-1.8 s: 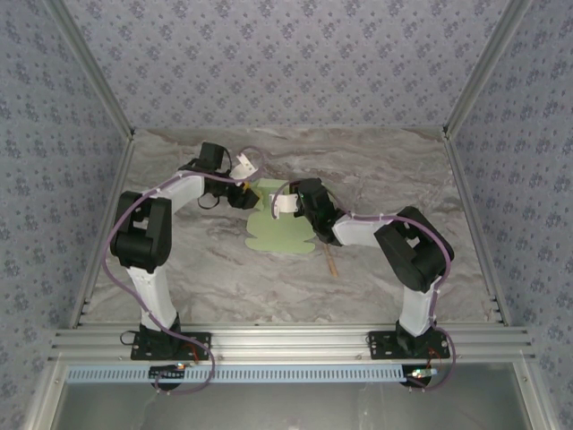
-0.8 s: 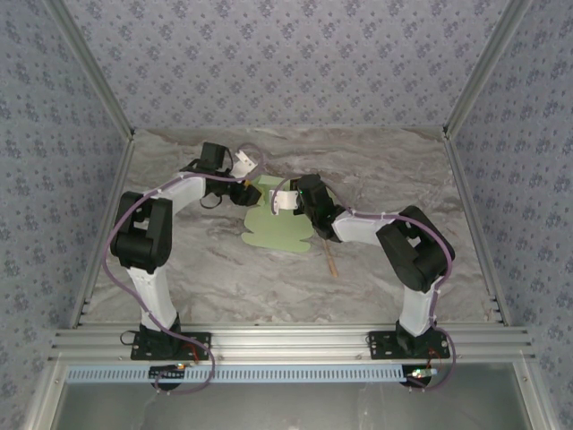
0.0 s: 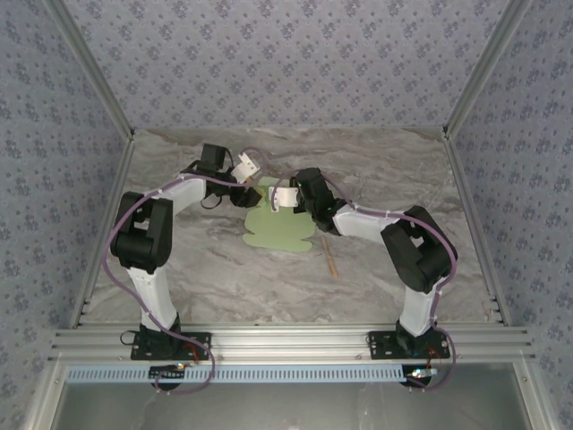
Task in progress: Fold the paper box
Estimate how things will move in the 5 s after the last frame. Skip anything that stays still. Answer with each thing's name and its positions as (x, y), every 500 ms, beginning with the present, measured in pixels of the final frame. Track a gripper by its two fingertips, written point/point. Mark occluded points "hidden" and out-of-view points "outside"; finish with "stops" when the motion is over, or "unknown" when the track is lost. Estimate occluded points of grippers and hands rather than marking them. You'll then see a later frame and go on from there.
robot's left gripper: (252, 184)/(261, 196) (251, 184)/(261, 192) (250, 184)/(260, 196) (250, 182)/(258, 191) (247, 181)/(256, 191) (245, 179)/(257, 190) (237, 182)/(249, 196) (238, 173)/(252, 186) (238, 174)/(250, 186) (220, 179)/(230, 190) (219, 186)/(226, 196)
robot's right gripper: (291, 185)/(291, 184) (291, 183)/(291, 183) (289, 186)/(289, 186) (287, 186)/(288, 185) (287, 181)/(287, 181) (286, 181)/(286, 181) (285, 181)/(285, 180) (284, 181)/(284, 180) (283, 179)/(283, 179) stops

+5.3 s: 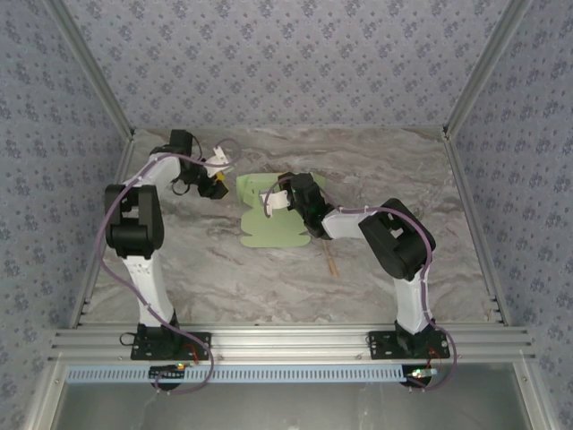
robot's left gripper: (223, 181)/(229, 192) (238, 181)/(241, 193) (242, 183)/(245, 195) (246, 185)/(249, 194) (247, 187)/(250, 196) (248, 192)/(252, 200) (247, 196)/(252, 204) (246, 196)/(251, 202) (246, 189)/(253, 194) (249, 185)/(255, 189) (248, 184)/(256, 187)

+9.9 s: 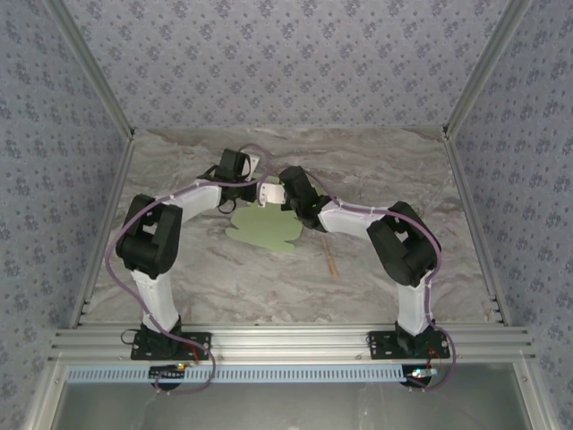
robot's left gripper: (248, 186)/(256, 188) (247, 187)/(257, 188) (249, 187)/(262, 189) (242, 188)/(258, 192) (205, 188)/(218, 191) (220, 188)/(229, 197) (233, 184)/(237, 195) (245, 189)/(247, 198) (248, 186)/(251, 194) (246, 181)/(251, 188) (247, 182)/(253, 189)

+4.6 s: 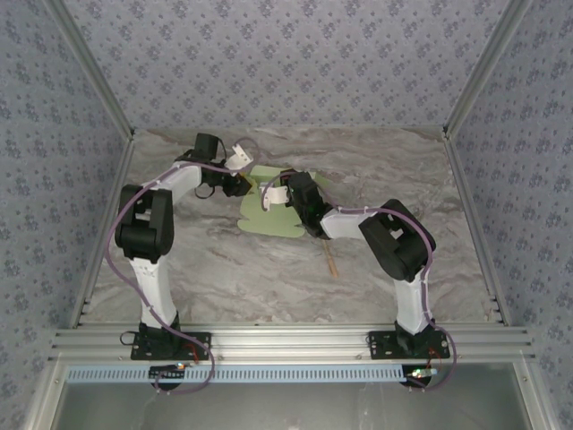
robot's left gripper: (246, 180)/(251, 187) (247, 181)/(254, 188) (246, 180)/(253, 189) (248, 177)/(253, 185) (249, 176)/(254, 182) (251, 175)/(257, 181) (250, 175)/(255, 180) (249, 175)/(254, 178) stops

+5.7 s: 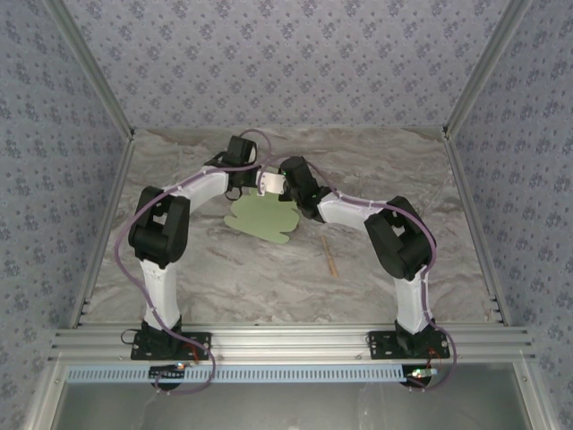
robot's left gripper: (249, 175)/(251, 175) (250, 175)/(253, 175) (246, 176)/(252, 178) (241, 181)/(252, 184) (241, 187)/(252, 190) (245, 185)/(252, 187) (249, 180)/(257, 181) (251, 182)/(259, 184) (253, 182)/(259, 184) stops

